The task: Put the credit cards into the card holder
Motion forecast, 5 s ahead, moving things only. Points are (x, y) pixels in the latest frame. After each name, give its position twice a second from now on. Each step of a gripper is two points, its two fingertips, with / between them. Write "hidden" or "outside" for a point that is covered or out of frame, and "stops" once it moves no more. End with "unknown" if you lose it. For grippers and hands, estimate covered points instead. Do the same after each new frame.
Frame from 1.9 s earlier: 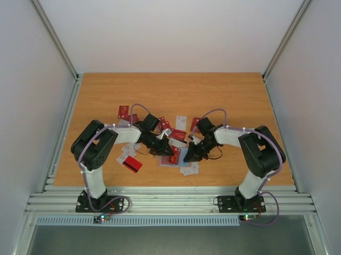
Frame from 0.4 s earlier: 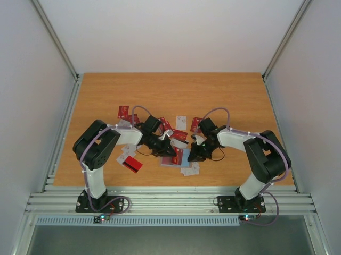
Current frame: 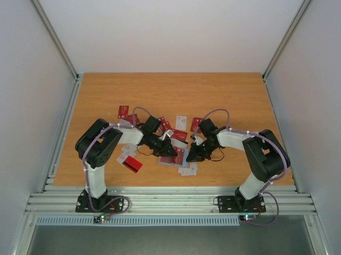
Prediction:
robot's left gripper: (177, 156)/(177, 156) (172, 156)/(176, 155) (169, 156)/(175, 155) (168, 155)/(174, 155) (171, 158)/(178, 158) (173, 159)/(179, 159) (176, 158)/(183, 158) (174, 160)/(180, 160) (173, 159)/(175, 159) (176, 159)/(177, 159) (177, 159)/(177, 159)
robot's right gripper: (187, 161)/(187, 161) (185, 161)/(186, 160) (185, 160)/(185, 159) (185, 160)/(185, 160) (185, 160)/(185, 160) (185, 160)/(186, 160) (188, 161)/(188, 160) (187, 155)/(191, 154) (183, 154)/(187, 153) stops

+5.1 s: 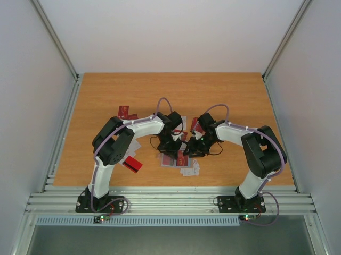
robot's left gripper: (177, 159)/(177, 159) (177, 159)/(178, 159) (177, 159)/(178, 159) (176, 157)/(177, 157) (169, 151)/(170, 151) (151, 150)/(152, 150) (131, 153)/(136, 153) (138, 147)/(149, 148) (124, 145)/(143, 143) (123, 138)/(141, 136) (154, 123)/(166, 120)
robot's right gripper: (184, 156)/(188, 155) (184, 156)/(189, 156) (183, 155)/(186, 155) (181, 154)/(185, 154) (179, 150)/(183, 150) (162, 144)/(165, 144) (142, 130)/(146, 128) (183, 140)/(189, 138) (189, 138)/(198, 137) (186, 138)/(195, 138) (195, 122)/(204, 124)

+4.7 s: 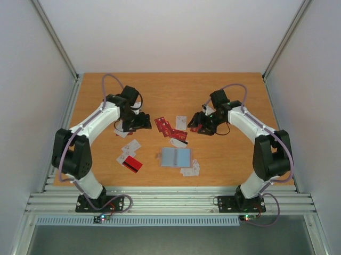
red credit card: (197, 125) (197, 125) (197, 125) (197, 131) (198, 137) (199, 143) (198, 143) (198, 142) (198, 142) (199, 141) (199, 137)
small stack of red cards: (198, 125) (198, 125) (198, 125) (198, 131) (199, 138) (199, 144) (199, 144) (199, 144) (199, 144) (199, 142) (199, 137)
robot's left gripper: (137, 130)/(151, 128) (167, 119)/(179, 117) (186, 122)/(195, 121) (191, 125)/(198, 123) (191, 130)/(197, 128) (197, 146)/(203, 145) (192, 144)/(200, 144) (195, 134)/(201, 135) (194, 138)/(200, 139) stops
robot's right gripper: (188, 128)/(197, 129) (198, 122)/(206, 125) (197, 122)/(204, 124) (197, 123)/(201, 125) (196, 130)/(199, 131) (196, 138)/(199, 139) (200, 143)/(204, 144) (202, 150)/(208, 151) (203, 151)/(209, 153) (200, 146)/(204, 150) (198, 139)/(202, 142)

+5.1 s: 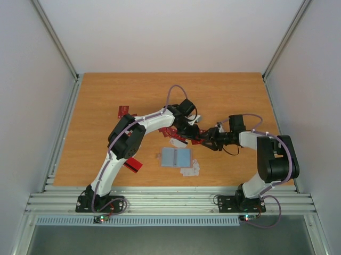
red credit card: (199, 137) (199, 138) (198, 139) (197, 138) (197, 138) (196, 136) (196, 136) (196, 135) (197, 133) (195, 127) (194, 119)
robot's left gripper: (195, 140)/(201, 141) (193, 140)/(199, 140) (192, 138)/(198, 138) (195, 136)/(200, 137) (194, 136)/(198, 136) (193, 135)/(197, 135) (193, 136)/(197, 135) (192, 136)/(196, 134) (191, 136)/(195, 134) (191, 136)/(195, 134) (183, 120)/(191, 117)
robot's right gripper: (198, 138)/(202, 141) (202, 130)/(208, 132) (203, 138)/(208, 140) (200, 137)/(205, 139) (198, 134)/(202, 137) (197, 129)/(199, 132) (196, 129)/(198, 132) (194, 130)/(196, 132) (193, 130)/(194, 130) (195, 132)/(195, 132) (194, 121)/(194, 121)

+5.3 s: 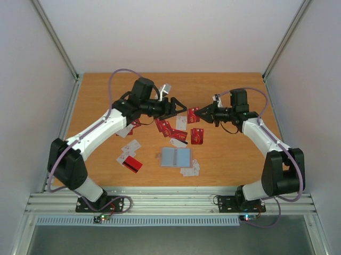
red credit card: (193, 115) (192, 102) (188, 97) (186, 101) (179, 124) (171, 147) (170, 156) (171, 157) stops
robot's left gripper: (177, 113)/(186, 109) (179, 107)/(185, 101) (183, 101)/(185, 98) (185, 96)/(185, 96) (181, 110)/(181, 110) (170, 146)/(170, 146) (171, 157)/(171, 157) stops
robot's right gripper: (194, 114)/(194, 114) (193, 99)/(193, 99) (190, 96)/(190, 96) (188, 96)/(188, 96) (189, 102)/(194, 104) (199, 144)/(207, 145) (198, 149)/(205, 149) (195, 147)/(201, 148) (194, 149)/(199, 149) (193, 150)/(198, 151) (193, 151)/(197, 152)

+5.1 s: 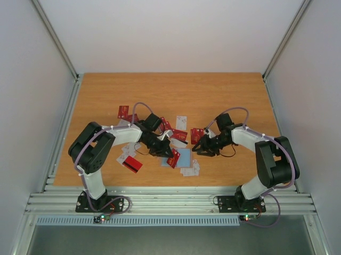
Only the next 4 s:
robot's right gripper: (193, 152)/(196, 152) (192, 156)/(196, 156) (192, 158)/(195, 158) stops

